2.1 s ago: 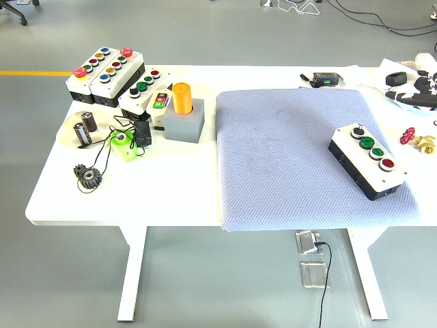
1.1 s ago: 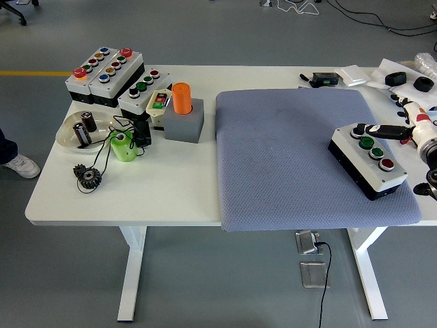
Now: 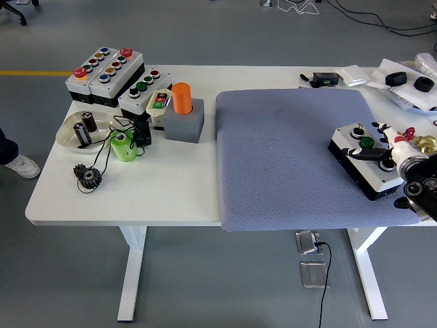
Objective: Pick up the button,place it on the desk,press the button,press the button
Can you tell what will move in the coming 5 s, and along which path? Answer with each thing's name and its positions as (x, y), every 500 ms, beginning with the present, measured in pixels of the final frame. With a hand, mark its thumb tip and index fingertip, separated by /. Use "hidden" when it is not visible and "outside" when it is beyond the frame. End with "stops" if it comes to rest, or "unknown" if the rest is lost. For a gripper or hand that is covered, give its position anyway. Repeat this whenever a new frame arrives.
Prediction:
white and black four-button control box: (367, 161) (368, 161) (368, 162) (368, 162) (367, 163) (358, 152) (334, 148) (317, 153) (313, 155) (310, 153) (312, 159)
five-fingered robot hand: (342, 151)/(372, 124) (347, 155)/(378, 128) (347, 157)/(376, 133) (347, 159)/(373, 137) (346, 161)/(372, 137) (339, 153)/(362, 126) (320, 156)/(328, 121) (308, 166)/(302, 129) (305, 169)/(293, 132) (302, 168)/(288, 131) (305, 173)/(292, 137)

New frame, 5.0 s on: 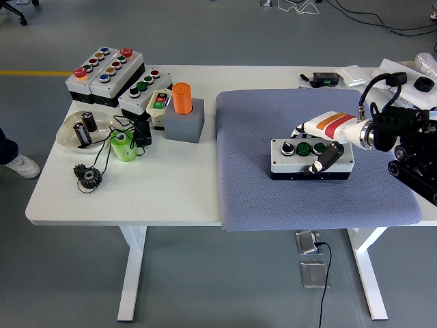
five-fingered robot hand: (305, 173)/(292, 137) (309, 175)/(295, 139) (309, 172)/(292, 136) (313, 175)/(296, 137) (312, 170)/(297, 129) (319, 154)/(309, 110) (333, 142)/(331, 105) (339, 157)/(336, 144) (341, 161)/(337, 149) stops

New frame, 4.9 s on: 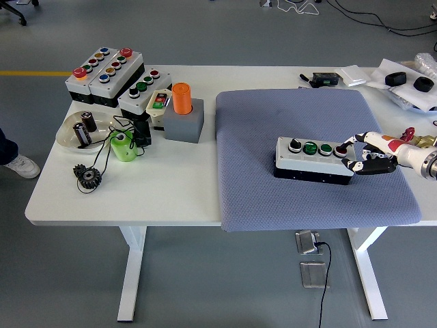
five-fingered robot hand: (342, 161)/(339, 149) (341, 159)/(337, 148) (334, 152)/(328, 140) (329, 155)/(325, 145) (330, 161)/(328, 149) (328, 159)/(325, 148) (349, 115)/(346, 107) (394, 83)/(375, 89) (422, 66)/(409, 75) (433, 66)/(423, 74) (436, 84)/(431, 90)

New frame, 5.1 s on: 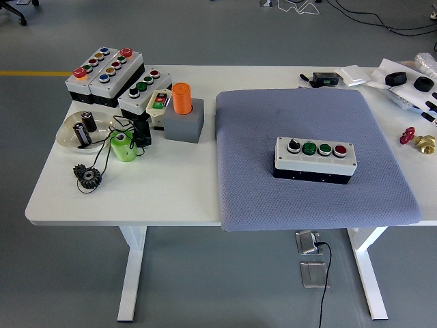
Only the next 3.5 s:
five-fingered robot hand: (436, 89)/(433, 94) (436, 93)/(431, 99) (436, 91)/(432, 98) (436, 85)/(435, 89) (436, 81)/(436, 86) (436, 77)/(432, 87) (436, 75)/(431, 85) (436, 81)/(429, 93)

